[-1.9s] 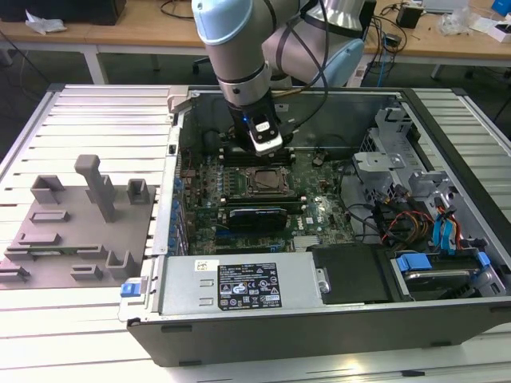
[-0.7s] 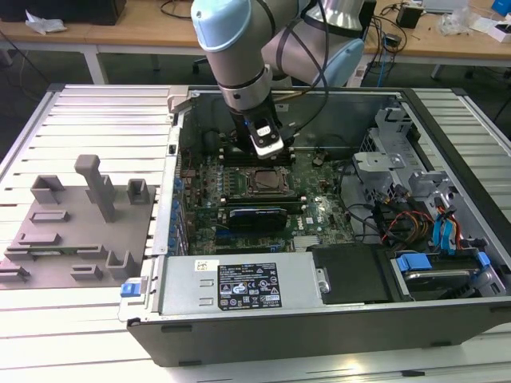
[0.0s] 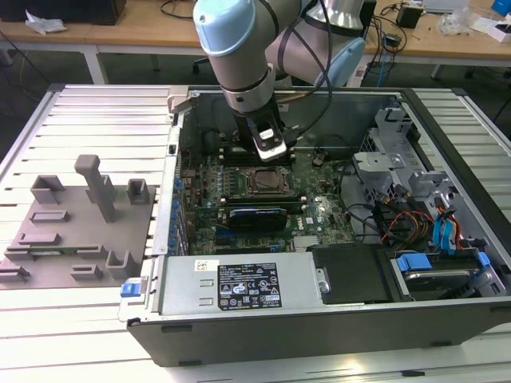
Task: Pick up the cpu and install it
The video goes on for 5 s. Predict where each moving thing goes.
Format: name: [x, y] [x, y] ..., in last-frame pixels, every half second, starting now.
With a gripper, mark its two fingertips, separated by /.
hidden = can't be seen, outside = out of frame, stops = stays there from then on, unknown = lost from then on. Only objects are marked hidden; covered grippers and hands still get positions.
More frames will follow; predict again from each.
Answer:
gripper: [273, 166]/[273, 166] [274, 161]/[273, 161] [274, 163]/[273, 163] [274, 164]/[273, 164] [268, 166]/[268, 165] [264, 166]/[264, 166] [264, 163]/[264, 163] [267, 164]/[267, 164] [271, 168]/[270, 168] [272, 173]/[271, 173] [272, 177]/[271, 177]

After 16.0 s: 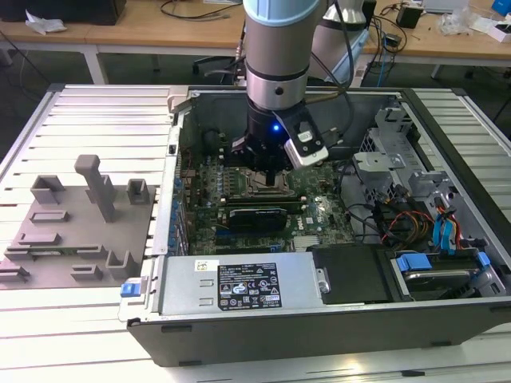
gripper: [271, 183]/[270, 183] [268, 186]/[268, 186] [264, 189]/[264, 189] [262, 192]/[262, 192] [260, 194]/[260, 194] [258, 196]/[258, 196] stops

